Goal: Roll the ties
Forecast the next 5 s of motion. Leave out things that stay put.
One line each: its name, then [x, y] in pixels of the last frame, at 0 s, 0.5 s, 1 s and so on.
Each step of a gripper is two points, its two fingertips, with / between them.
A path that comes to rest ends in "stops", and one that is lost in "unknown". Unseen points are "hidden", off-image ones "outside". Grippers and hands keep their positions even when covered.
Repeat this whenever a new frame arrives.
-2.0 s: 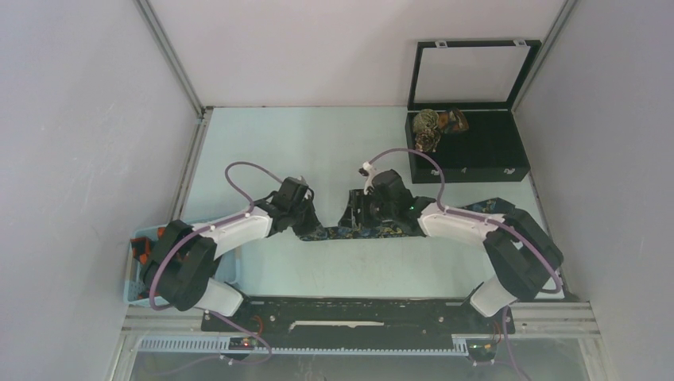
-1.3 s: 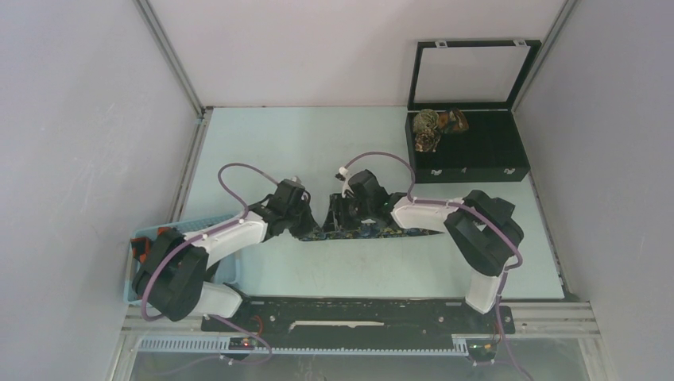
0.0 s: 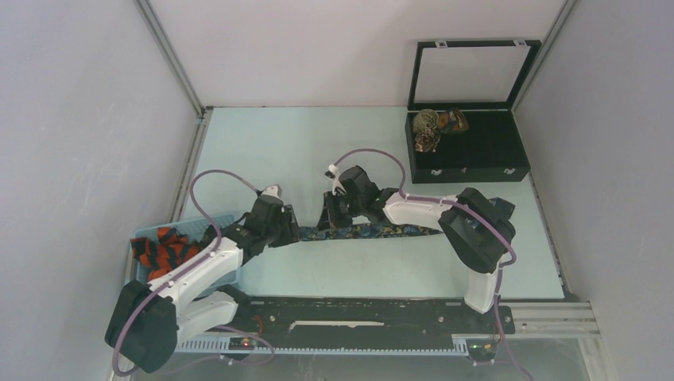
dark floral tie: [411, 225] [411, 225] [411, 225] [411, 225] [411, 225] [404, 225] [401, 225] stops
robot's left gripper: [287, 236]/[301, 233] [292, 235]/[306, 232] [297, 236]/[308, 234] [308, 231]/[308, 231] [308, 229]/[308, 229] [297, 232]/[297, 232] [295, 231]/[295, 231] [293, 230]/[293, 230] [293, 228]/[293, 228] [299, 225]/[299, 225] [308, 226]/[308, 226]
robot's right gripper: [317, 230]/[318, 230] [318, 236]/[318, 236] [319, 236]/[319, 236] [319, 235]/[319, 235] [320, 231]/[320, 231] [321, 231]/[323, 231] [316, 229]/[318, 229] [312, 230]/[312, 230] [306, 235]/[306, 235] stops

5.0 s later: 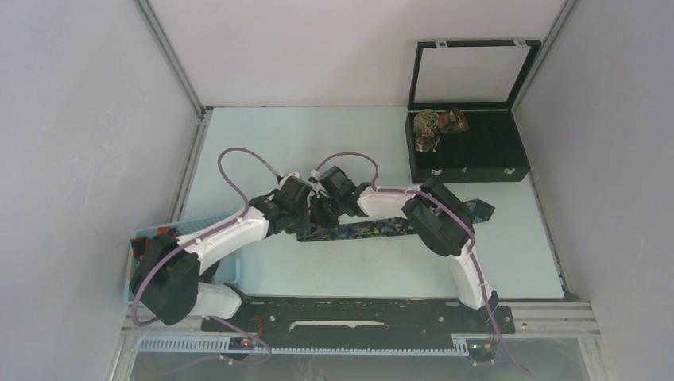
robot's left gripper: [308, 226]/[308, 226] [312, 228]/[312, 228] [315, 231]/[318, 230] [319, 232]/[328, 230] [321, 232]/[327, 231] [325, 229]/[325, 229] [325, 229]/[325, 229] [317, 224]/[319, 224] [278, 227]/[298, 218] [293, 232]/[306, 229] [303, 234]/[312, 231]
robot's right gripper: [308, 234]/[308, 234] [319, 225]/[319, 225] [329, 225]/[329, 225] [330, 225]/[330, 225] [328, 224]/[331, 224] [328, 227]/[331, 227] [328, 231]/[331, 230] stops

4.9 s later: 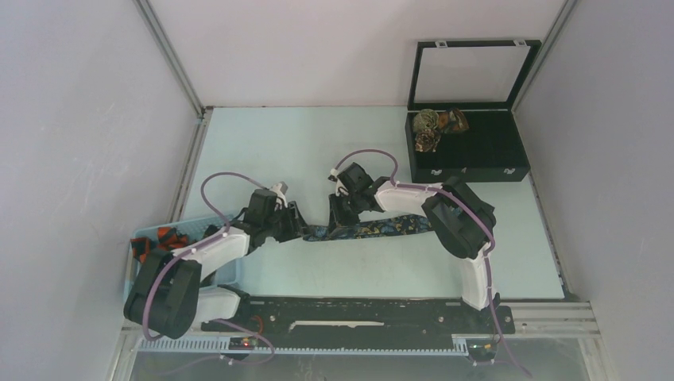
dark floral tie: [397, 225] [397, 225] [396, 225] [391, 225] [386, 226] stops
robot's left gripper: [301, 234]/[311, 231] [313, 231]/[313, 231] [312, 231]/[312, 231] [304, 231]/[304, 231] [298, 230]/[298, 230] [296, 229]/[296, 229] [295, 226]/[295, 226] [298, 222]/[299, 222] [306, 227]/[306, 227] [310, 227]/[310, 227] [312, 228]/[312, 228]
robot's right gripper: [328, 234]/[329, 234] [329, 233]/[330, 233] [329, 230]/[331, 230] [325, 228]/[328, 228] [321, 228]/[321, 228] [313, 230]/[313, 230] [307, 232]/[307, 232] [302, 233]/[302, 233] [305, 235]/[305, 235] [309, 235]/[309, 235] [318, 231]/[318, 231]

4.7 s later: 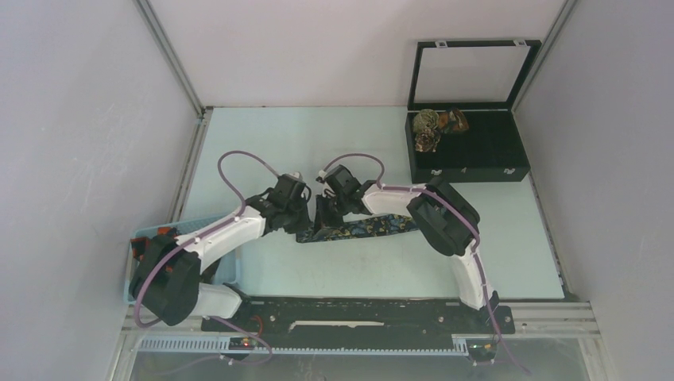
robot's left gripper: [311, 228]/[311, 228] [314, 229]/[314, 229] [317, 227]/[324, 225] [317, 229]/[330, 226] [318, 229]/[327, 227] [321, 227]/[323, 227] [319, 223]/[323, 222] [290, 219]/[306, 216] [288, 232]/[303, 228] [295, 235]/[308, 230] [303, 233]/[311, 229]
robot's right gripper: [312, 235]/[312, 235] [323, 225]/[323, 225] [333, 220]/[333, 220] [331, 221]/[334, 221] [326, 224]/[332, 223] [325, 229]/[331, 229] stops

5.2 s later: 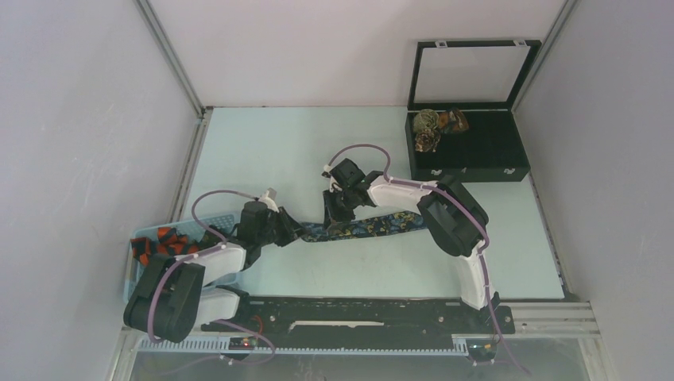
robot's left gripper: [307, 231]/[308, 231] [305, 230]/[306, 229] [300, 230]/[300, 230] [299, 230]/[299, 230] [299, 228]/[299, 228] [306, 228]/[307, 228] [310, 230]/[310, 229] [313, 231]/[317, 231] [317, 232]/[328, 232] [324, 231]/[327, 231] [325, 231]/[325, 231]
robot's right gripper: [324, 230]/[326, 230] [324, 228]/[327, 227] [317, 230]/[318, 230] [315, 235]/[315, 235] [306, 235]/[306, 235] [310, 237]/[310, 237] [316, 233]/[316, 233] [328, 221]/[331, 221] [330, 221]/[334, 221] [328, 224]/[333, 223] [327, 228]/[331, 228]

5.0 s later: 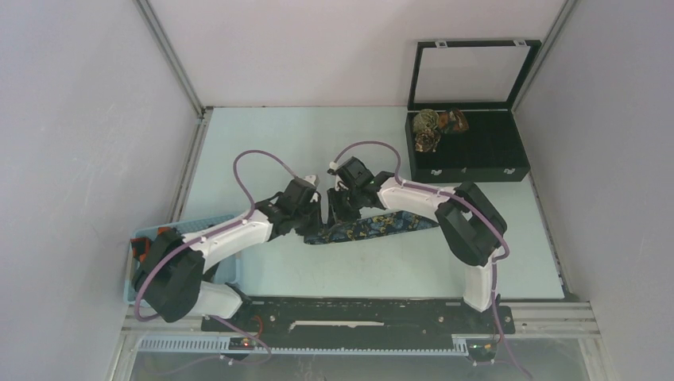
robot's left gripper: [325, 230]/[325, 230] [306, 224]/[318, 222] [285, 236]/[303, 230] [301, 233]/[315, 228] [309, 234]/[317, 231] [314, 232]/[316, 231] [311, 224]/[314, 223] [309, 224]/[312, 223] stops
robot's right gripper: [328, 229]/[331, 228] [329, 232]/[331, 232] [329, 233]/[330, 233] [329, 233]/[330, 233] [329, 233]/[331, 232] [329, 230]/[333, 230] [327, 230]/[330, 230] [323, 230]/[325, 230] [322, 232]/[324, 232] [335, 218]/[337, 218] [345, 216]/[348, 216]

